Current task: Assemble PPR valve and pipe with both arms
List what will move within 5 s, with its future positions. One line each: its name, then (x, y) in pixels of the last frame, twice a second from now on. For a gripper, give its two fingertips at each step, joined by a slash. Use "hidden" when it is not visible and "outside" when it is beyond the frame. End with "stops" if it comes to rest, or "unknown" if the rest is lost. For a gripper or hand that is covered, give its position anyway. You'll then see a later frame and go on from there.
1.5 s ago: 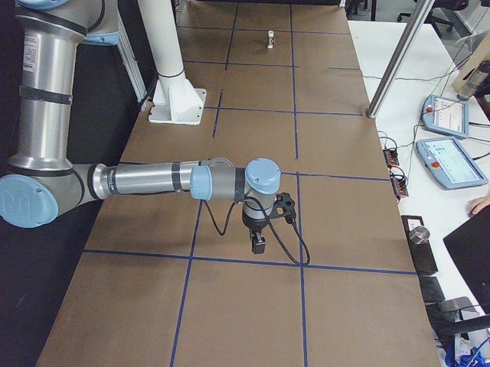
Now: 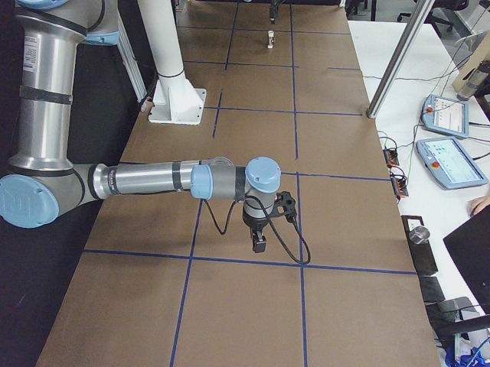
white PPR valve with brass body: (270, 39) (270, 39) (270, 39) (270, 39) (270, 39) (268, 49) (265, 60) (263, 72) (262, 86) (260, 100) (262, 102)
robot's left gripper: (274, 21)/(271, 27) (269, 29)/(267, 36) (269, 32)/(266, 39) (269, 36)/(267, 41) (269, 37)/(268, 40) (272, 36)/(271, 38) (273, 44)/(274, 46) (260, 67)/(262, 71) (257, 90)/(259, 93) (258, 96)/(260, 100) (263, 96)/(265, 100)

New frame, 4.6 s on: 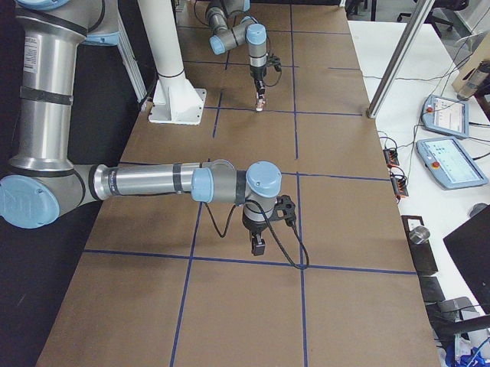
robot's left gripper: (259, 96)/(260, 100) (263, 96)/(265, 100) (264, 97)/(265, 101) (264, 97)/(265, 101) (263, 96)/(265, 101) (264, 93)/(267, 101) (270, 75)/(271, 85) (281, 44)/(278, 53) (286, 12)/(282, 20) outside/(269, 1) outside/(262, 1)
robot's right gripper: (250, 225)/(255, 251) (249, 226)/(255, 252) (249, 228)/(254, 253) (249, 228)/(254, 253) (249, 228)/(254, 253) (249, 228)/(254, 253) (251, 227)/(256, 252) (254, 224)/(260, 250) (263, 216)/(271, 240) (268, 202)/(278, 225) (270, 186)/(277, 207)

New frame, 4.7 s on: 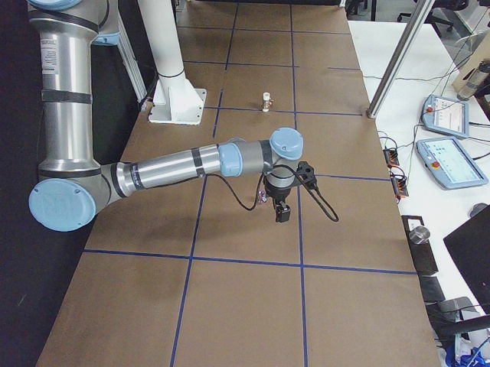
small metal pipe fitting: (262, 197) (262, 197) (262, 197) (262, 197) (262, 197) (263, 192) (268, 175) (273, 157) (274, 133) (271, 105) (270, 89)
robot's right gripper: (269, 194)/(278, 217) (268, 181)/(275, 201) (263, 184)/(269, 203) (261, 185)/(266, 202) (261, 188)/(265, 201) (262, 189)/(263, 194) (263, 183)/(265, 188) (272, 155)/(274, 160) (276, 119)/(277, 123) (274, 92)/(274, 96) (271, 81)/(270, 85)

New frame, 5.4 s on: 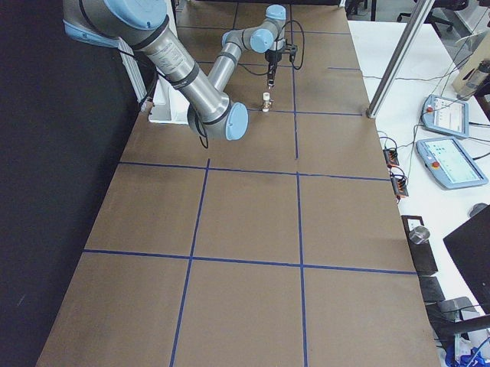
robot's right gripper: (272, 81)/(271, 84) (271, 84)/(271, 87) (270, 86)/(269, 89) (269, 87)/(268, 90) (269, 87)/(268, 90) (268, 88)/(268, 91) stops

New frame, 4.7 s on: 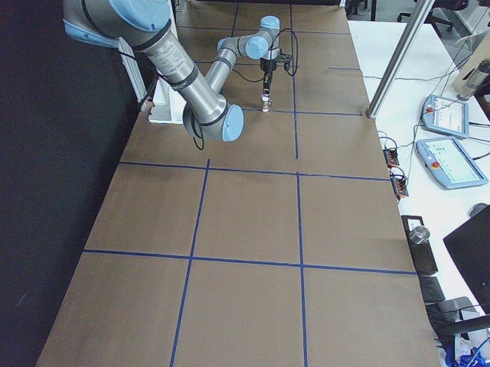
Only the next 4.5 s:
robot's right gripper: (268, 91)/(267, 94) (268, 90)/(267, 94) (268, 90)/(267, 94) (270, 84)/(268, 93) (283, 80)/(281, 91) (309, 91)/(309, 105) (319, 144)/(328, 161) (299, 202)/(311, 223) (261, 245)/(270, 271) (255, 248)/(260, 275)

